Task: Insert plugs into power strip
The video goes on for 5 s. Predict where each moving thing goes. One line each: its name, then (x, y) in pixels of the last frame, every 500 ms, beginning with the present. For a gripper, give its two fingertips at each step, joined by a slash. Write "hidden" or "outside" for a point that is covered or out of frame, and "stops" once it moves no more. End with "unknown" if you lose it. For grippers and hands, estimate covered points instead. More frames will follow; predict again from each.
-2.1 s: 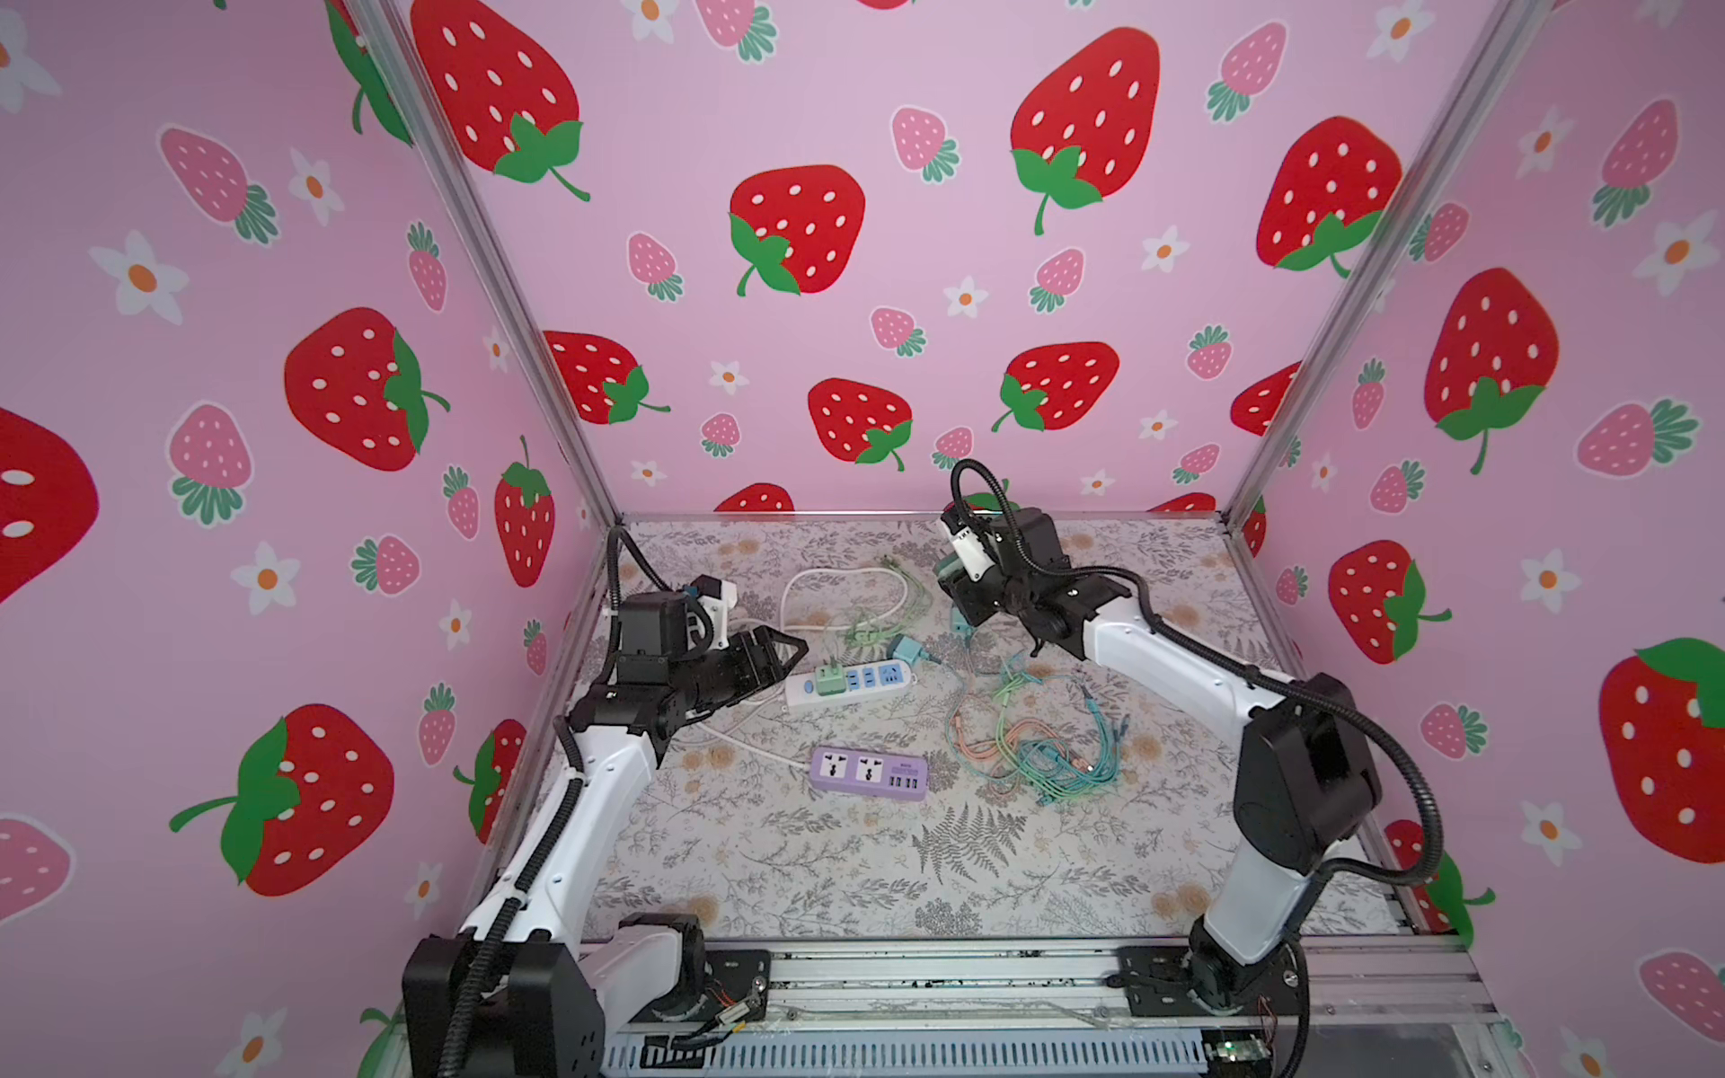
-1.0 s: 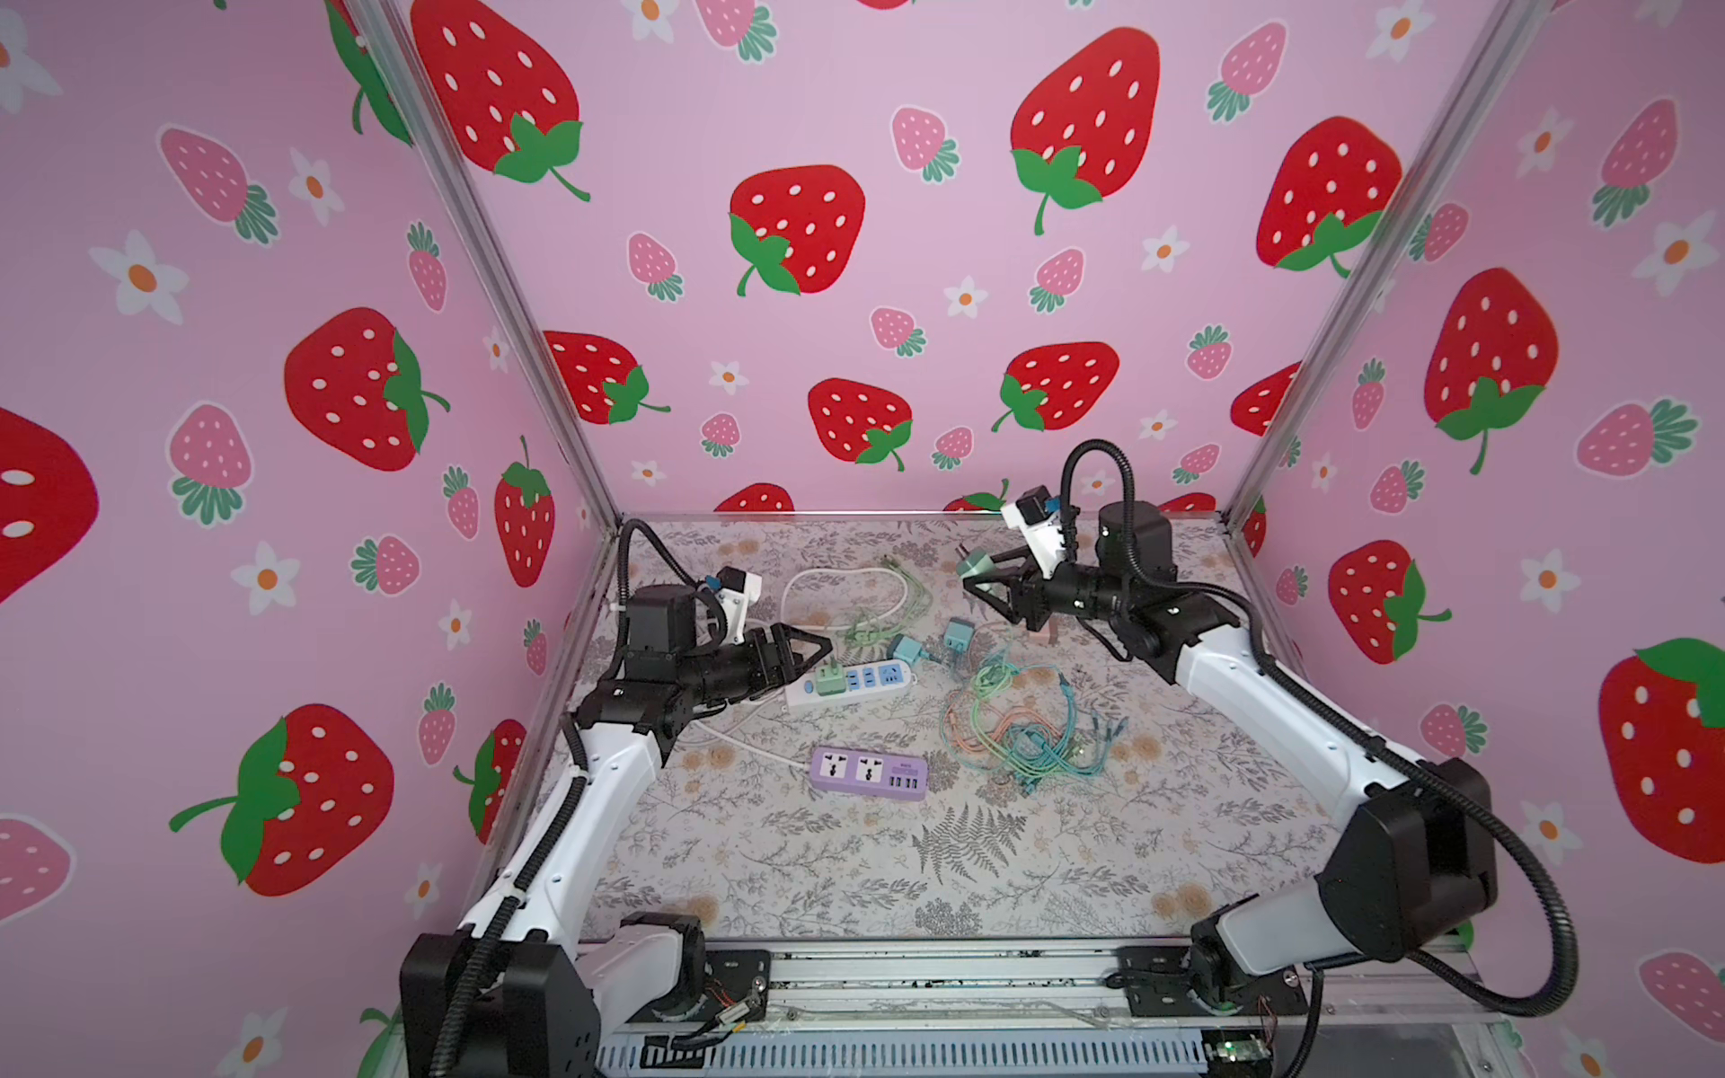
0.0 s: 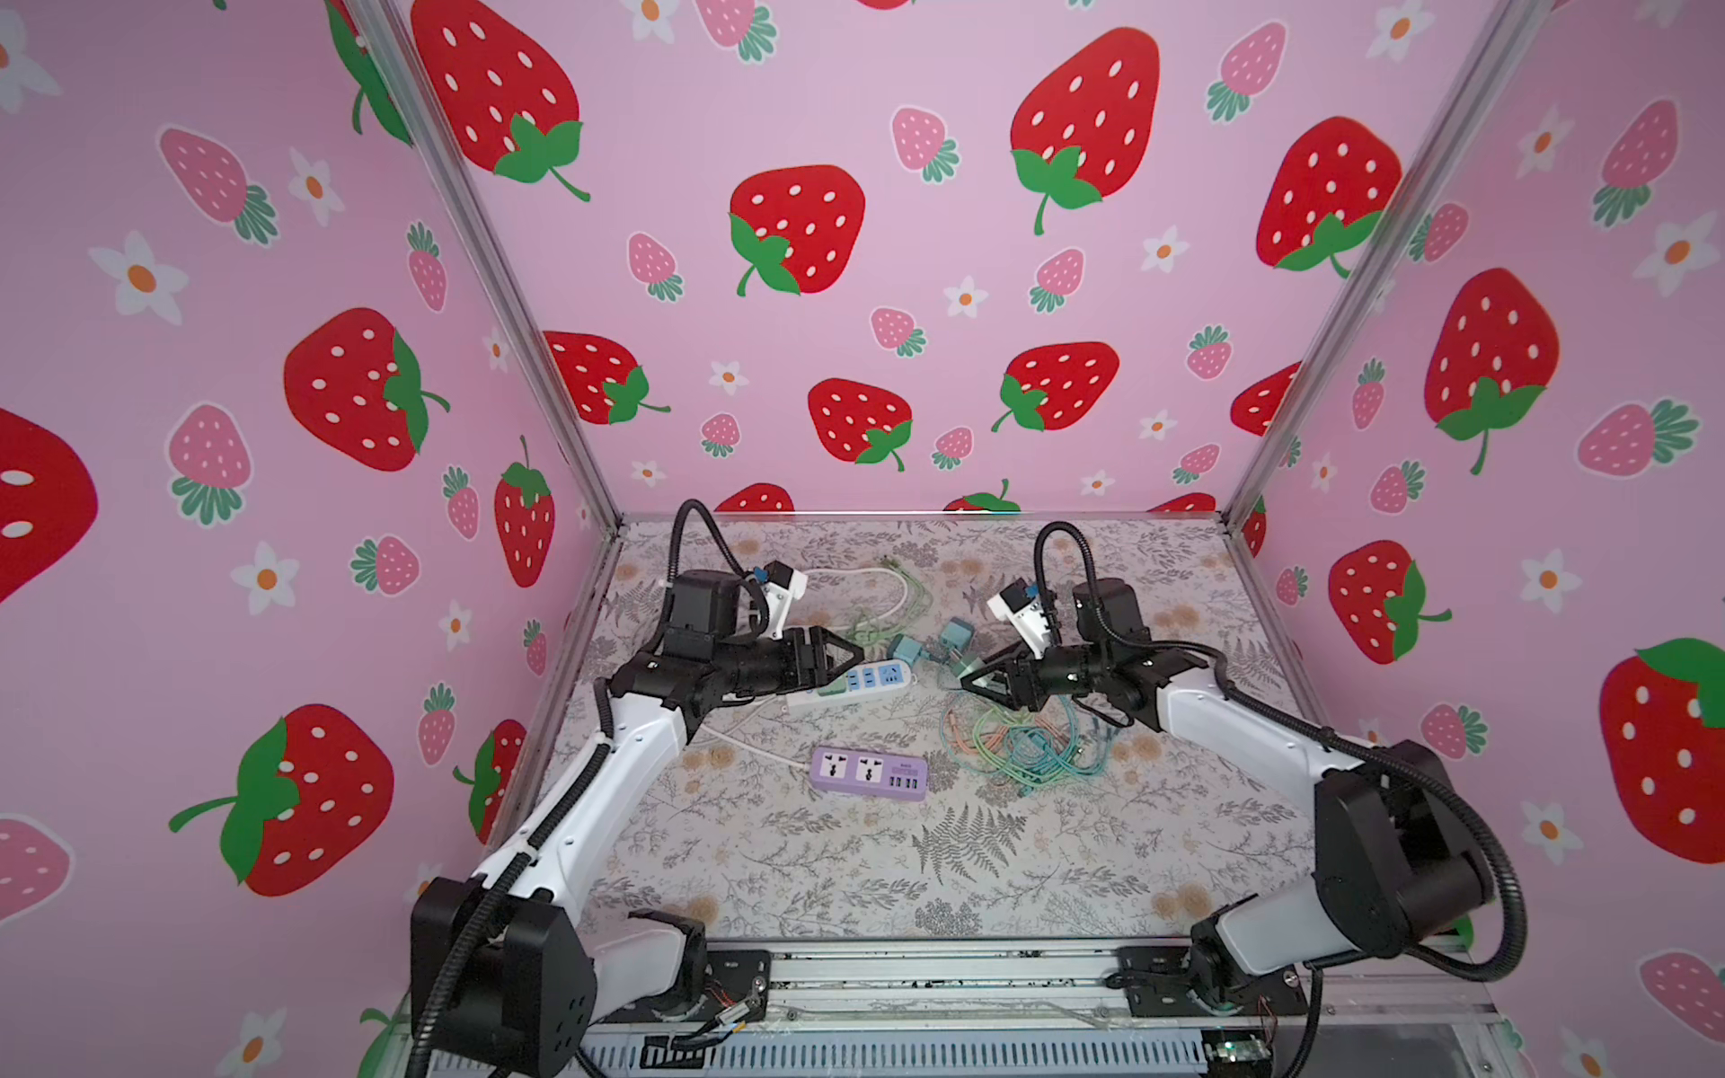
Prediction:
light green plug: (973, 674) (981, 652) (1005, 517) (1013, 506) (973, 583) (930, 630) (916, 640) (909, 642) (906, 641) (906, 631) (912, 604)
light green cable: (1008, 747) (1003, 733) (1013, 690) (999, 672) (996, 693) (984, 713) (984, 720) (984, 722) (981, 724) (972, 717) (962, 690)
robot's left gripper: (835, 659)/(862, 654) (858, 654)/(887, 652) (852, 653)/(883, 651) (850, 651)/(882, 651) (861, 647)/(892, 645) (877, 642)/(901, 639) (886, 649)/(906, 643) (891, 648)/(902, 644) (893, 647)/(902, 644) (894, 618)/(903, 617) (900, 600)/(906, 602)
robot's right gripper: (963, 683)/(974, 672) (974, 663)/(983, 648) (993, 539)/(1009, 516) (1005, 512)/(1024, 487) (961, 611)/(976, 586) (914, 654)/(925, 625) (894, 666)/(903, 634) (888, 669)/(896, 636) (891, 675)/(909, 626) (929, 682)/(954, 643) (924, 673)/(935, 647)

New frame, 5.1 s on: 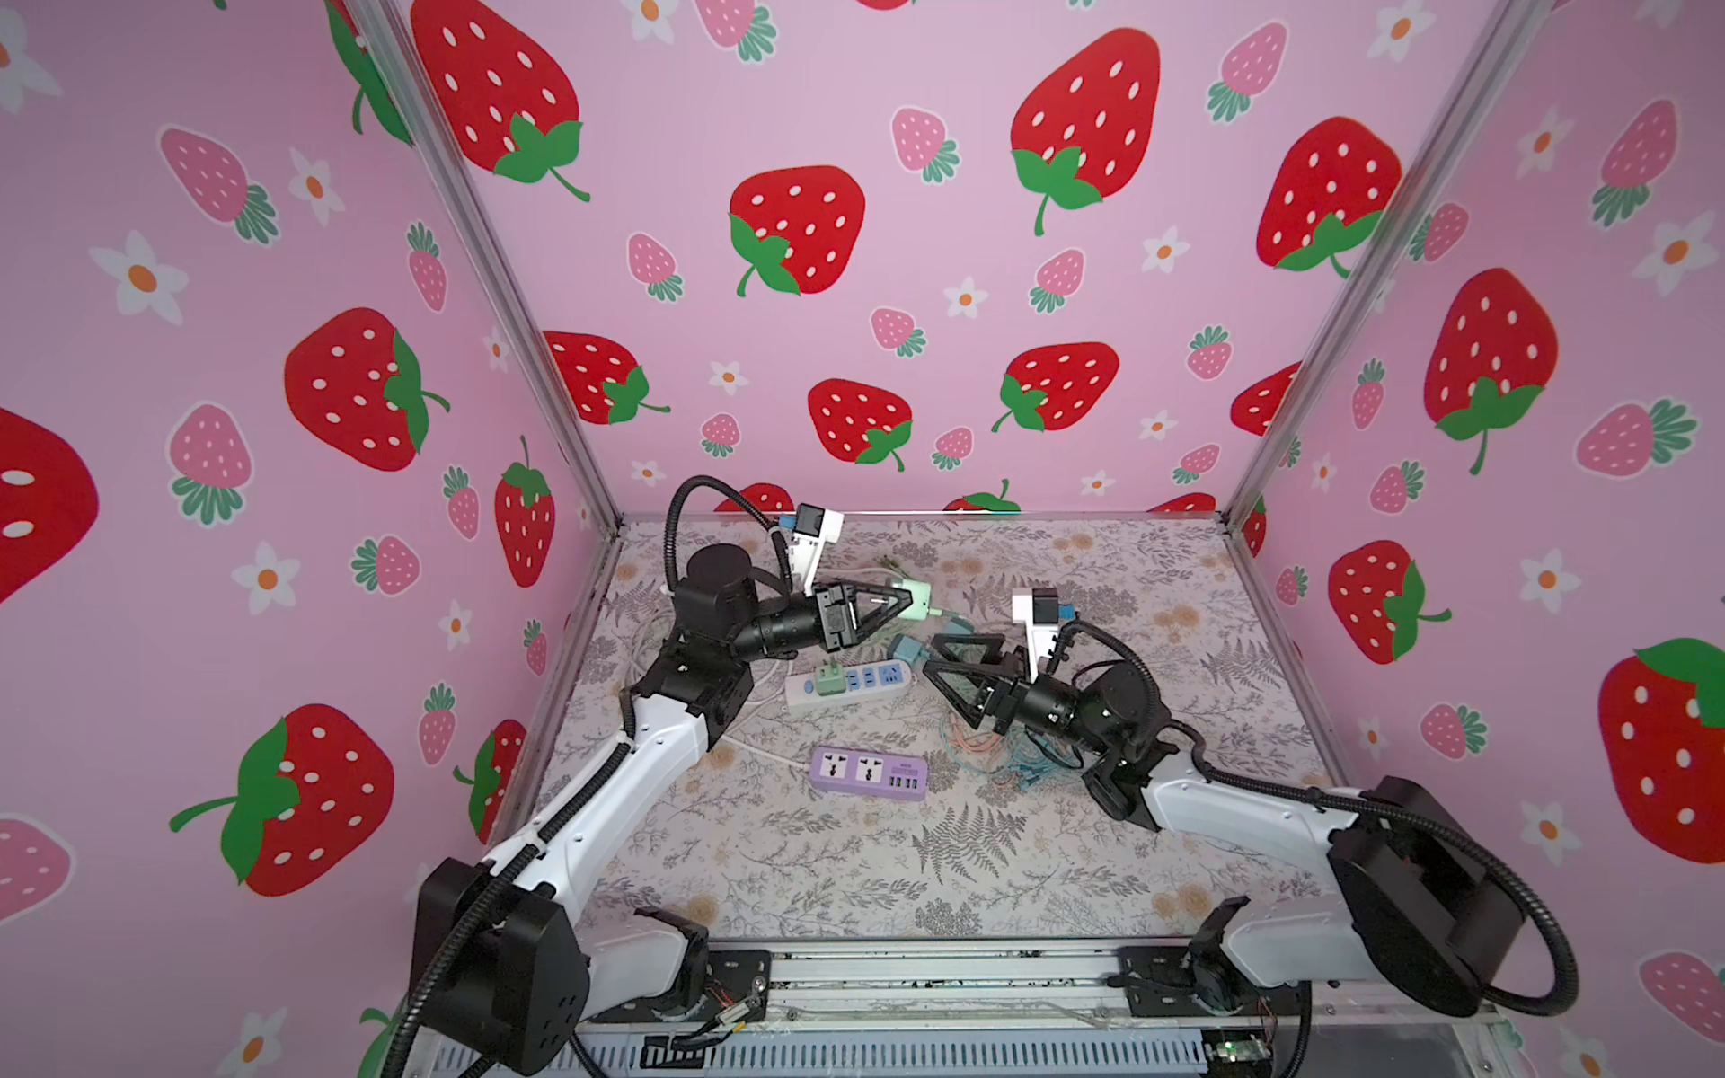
light green plug: (914, 598) (916, 605) (915, 611) (914, 618) (912, 620) (908, 616) (909, 571) (909, 572) (894, 616) (886, 634) (882, 532)
light green cable: (960, 685) (959, 685) (957, 685) (955, 685) (951, 681) (949, 671) (946, 630) (927, 614) (923, 633) (919, 640) (904, 580)
robot's left gripper: (900, 598)/(906, 601) (906, 609)/(910, 615) (906, 618)/(910, 626) (906, 620)/(910, 629) (906, 620)/(910, 629) (877, 617)/(890, 631) (807, 636)/(829, 635) (759, 681)/(785, 662) (754, 704)/(779, 685) (770, 712)/(790, 697) (773, 705)/(792, 691)
robot's right gripper: (927, 662)/(935, 639) (931, 634)/(930, 611) (926, 623)/(923, 608) (921, 616)/(918, 604) (921, 615)/(918, 607) (916, 607)/(917, 600) (908, 565)/(917, 557) (901, 563)/(913, 555) (879, 616)/(893, 610) (877, 644)/(890, 640) (884, 505)/(899, 501)

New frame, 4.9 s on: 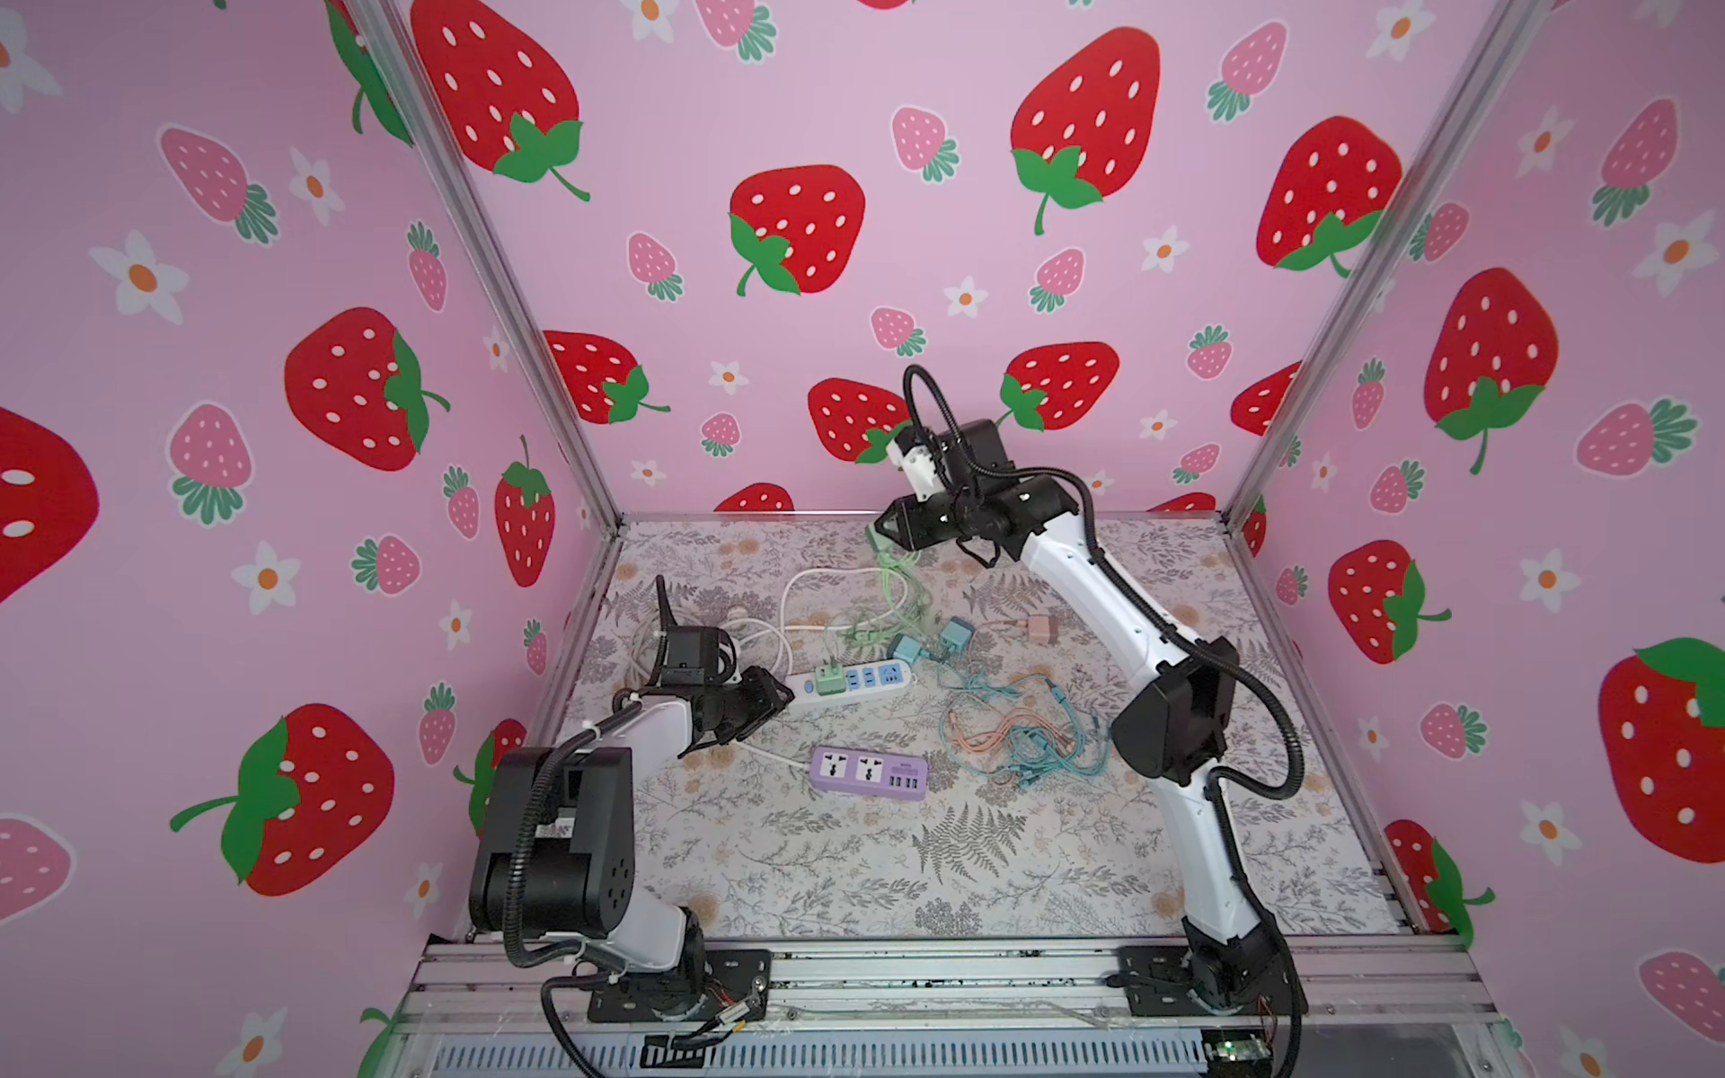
light green plug: (881, 536) (887, 504) (885, 589) (882, 635) (883, 659) stops
light green cable: (903, 582) (911, 566) (902, 597) (893, 613) stops
robot's right gripper: (878, 526)/(892, 522) (883, 496)/(896, 491) (877, 593)/(890, 589) (875, 630)/(888, 627) (874, 653)/(889, 650) (875, 657)/(890, 654) (877, 655)/(892, 652) stops

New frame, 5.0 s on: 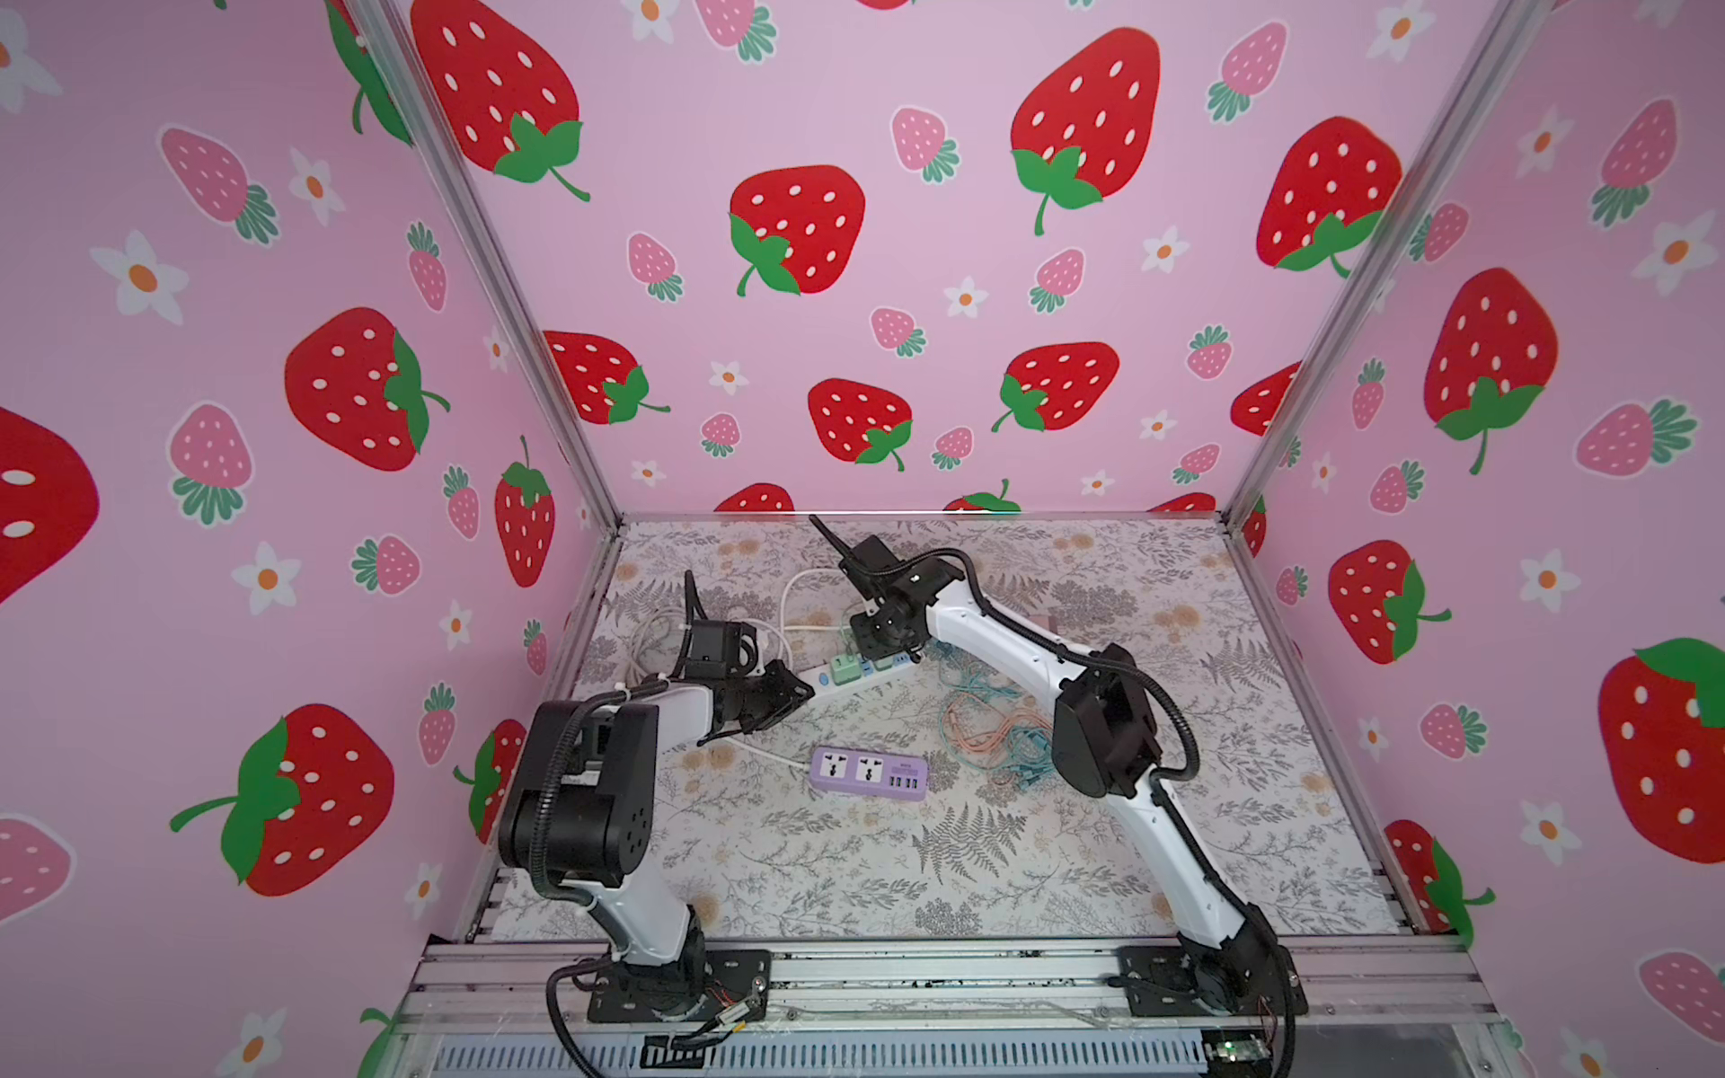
robot's left gripper: (805, 696)/(813, 690) (805, 696)/(813, 690) (805, 696)/(813, 690) (805, 698)/(816, 691) (795, 687)/(815, 672) (774, 668)/(802, 650) (764, 673)/(795, 656) (757, 671)/(790, 656) stops
robot's right gripper: (873, 645)/(889, 640) (872, 645)/(888, 640) (863, 655)/(887, 648) (867, 658)/(898, 648) (879, 675)/(916, 662) (947, 664)/(983, 659) (961, 642)/(994, 641) (944, 632)/(976, 632) stops

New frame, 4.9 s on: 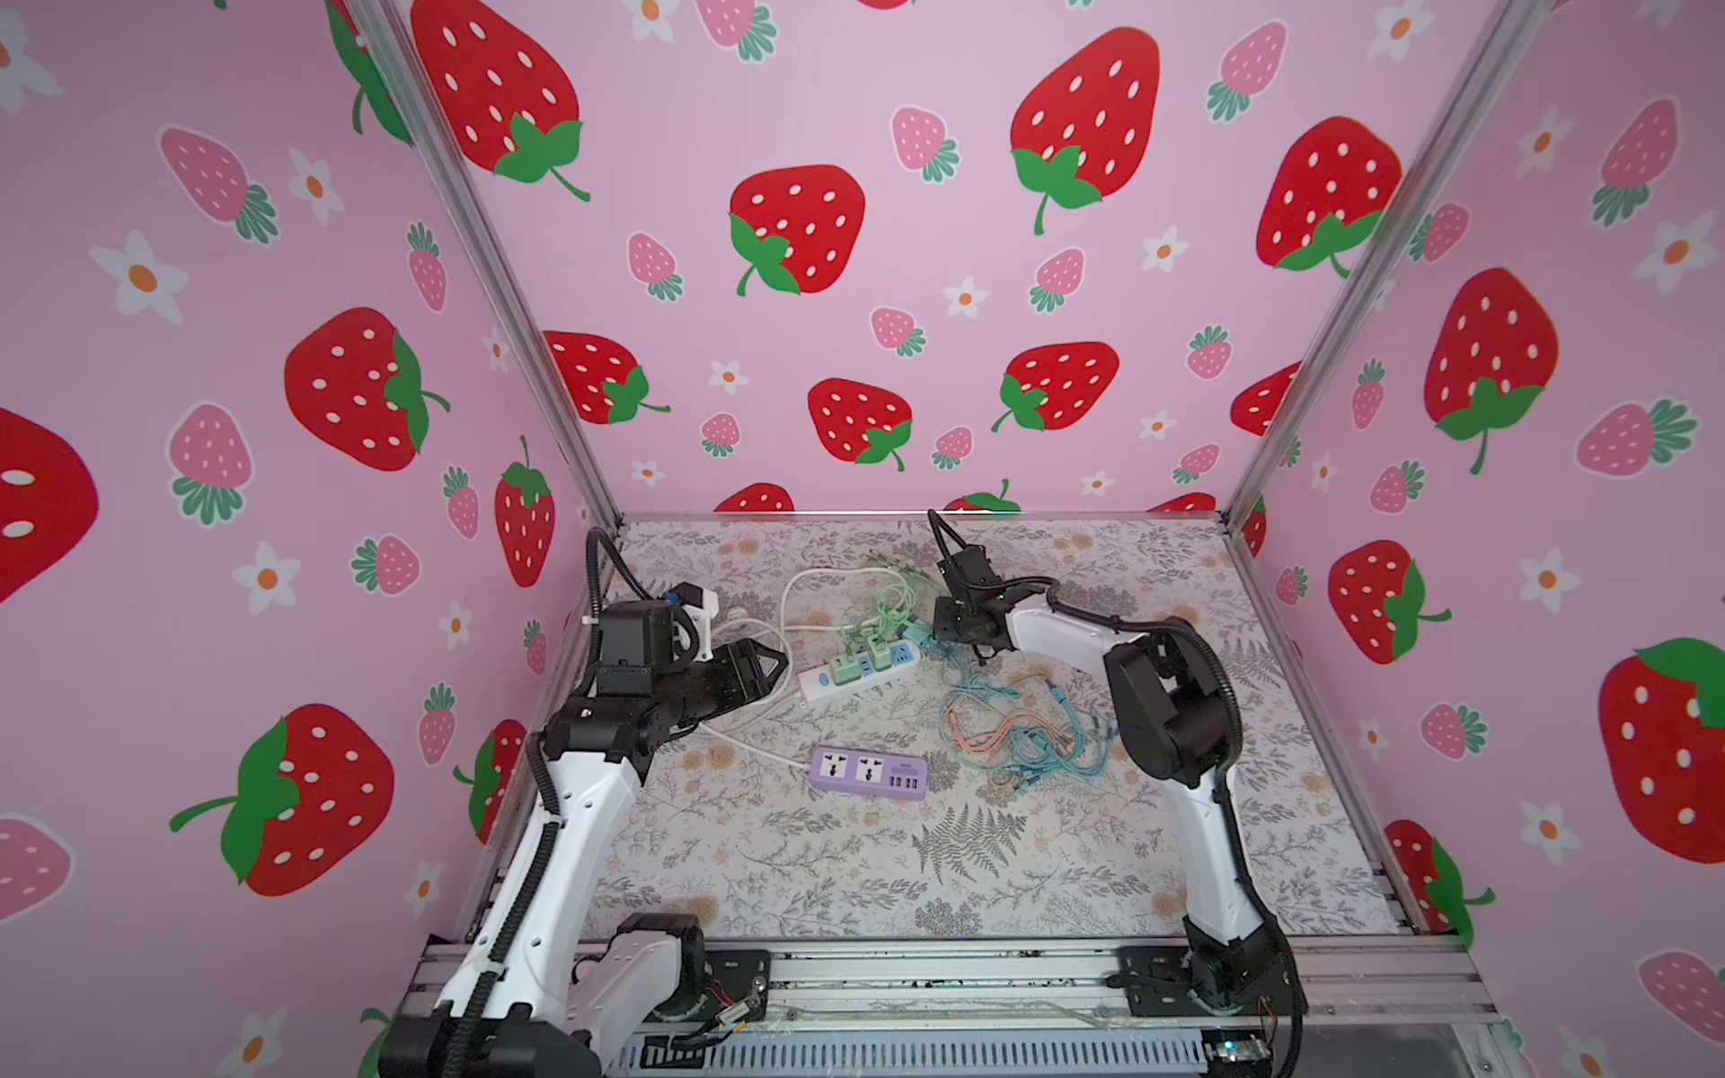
light blue plug: (949, 633) (951, 633) (948, 610) (942, 623) (936, 663) (930, 703) (930, 709) (924, 690) (918, 683) stops
robot's left gripper: (751, 671)/(784, 657) (751, 670)/(784, 656) (763, 670)/(794, 656) (791, 646)/(816, 633) (793, 644)/(817, 632) (789, 673)/(815, 659) (787, 673)/(814, 660) (796, 673)/(820, 659) (868, 683)/(887, 673) (887, 681)/(901, 673) (896, 682)/(903, 677)
robot's right gripper: (938, 621)/(971, 624) (943, 624)/(970, 626) (943, 604)/(969, 601) (922, 596)/(943, 586) (914, 692)/(934, 678) (917, 708)/(941, 693) (919, 717)/(947, 699) (921, 707)/(941, 691) (907, 706)/(920, 681) stops

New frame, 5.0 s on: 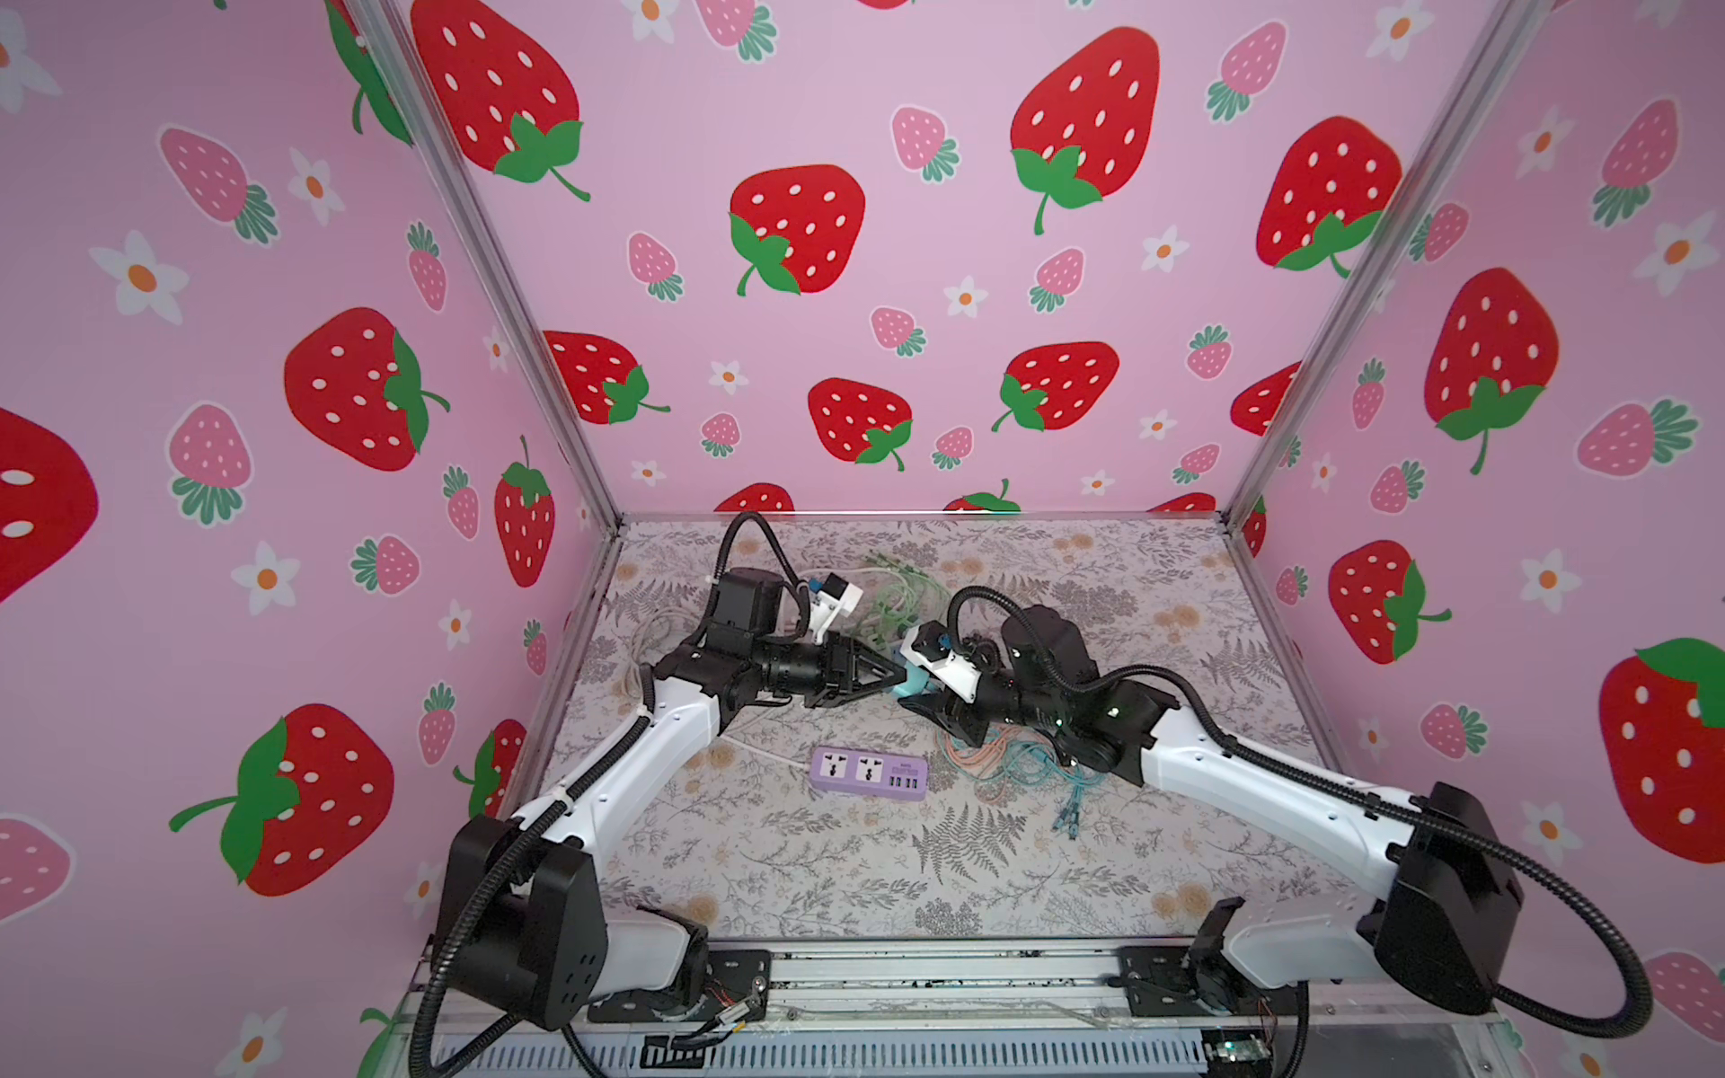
light blue plug: (911, 685) (914, 660) (922, 588) (950, 587) (958, 599) (962, 604) (962, 604) (962, 604) (962, 604) (984, 666) (976, 654)
robot's left gripper: (896, 682)/(903, 677) (897, 660)/(904, 656) (904, 591)/(910, 589) (934, 591)/(937, 594) (942, 603)/(944, 608) (944, 610)/(946, 617) (943, 610)/(945, 617) (941, 608)/(944, 615) (941, 610)/(944, 617) (898, 604)/(904, 612) (889, 651)/(902, 662)
robot's right gripper: (902, 700)/(914, 671) (920, 698)/(951, 653) (927, 687)/(952, 655) (947, 641)/(955, 619) (959, 616)/(958, 600) (958, 605)/(956, 595) (959, 606)/(957, 596) (962, 609)/(958, 594) (959, 610)/(956, 599) (962, 609)/(962, 599) (947, 590)/(951, 581)

